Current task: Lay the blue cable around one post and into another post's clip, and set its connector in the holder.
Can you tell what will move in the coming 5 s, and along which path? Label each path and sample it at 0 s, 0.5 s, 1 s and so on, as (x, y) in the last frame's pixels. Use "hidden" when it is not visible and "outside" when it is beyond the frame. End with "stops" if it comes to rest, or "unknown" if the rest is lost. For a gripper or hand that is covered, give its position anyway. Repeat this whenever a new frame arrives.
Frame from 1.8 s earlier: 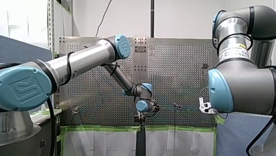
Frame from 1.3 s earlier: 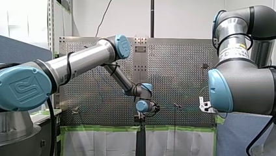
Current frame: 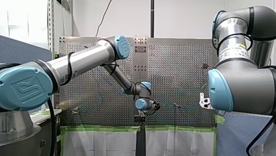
robot's left gripper: (159, 106) (159, 106) (158, 106) (158, 106) (158, 107) (156, 110) (155, 114) (152, 111) (153, 112) (155, 111) (153, 113)

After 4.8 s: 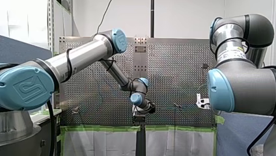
robot's left gripper: (154, 111) (154, 112) (153, 109) (151, 108) (149, 107) (150, 107) (152, 110) (155, 104) (167, 104) (173, 110) (174, 101)
robot's right gripper: (202, 104) (203, 103) (204, 102) (205, 102) (207, 100) (207, 99) (205, 99) (202, 99) (201, 100) stops

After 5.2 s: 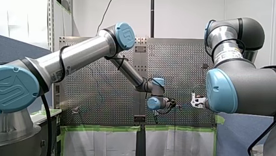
robot's left gripper: (174, 103) (175, 110) (177, 106) (176, 108) (175, 108) (175, 108) (175, 109) (174, 109) (171, 108) (165, 98) (161, 90)

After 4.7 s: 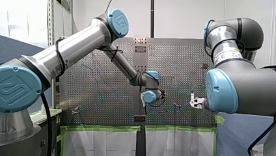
blue cable: (133, 102) (133, 103) (133, 104) (132, 105) (132, 105) (131, 106) (131, 107) (133, 103) (134, 100) (136, 97) (137, 95)
robot's left gripper: (163, 94) (161, 88) (156, 83) (152, 76) (145, 71) (140, 65) (133, 63) (128, 72) (121, 82) (112, 95) (107, 101)
robot's right gripper: (198, 101) (197, 101) (196, 101) (195, 101) (194, 101) (193, 101) (192, 101) (191, 101) (191, 93) (188, 84) (189, 79)

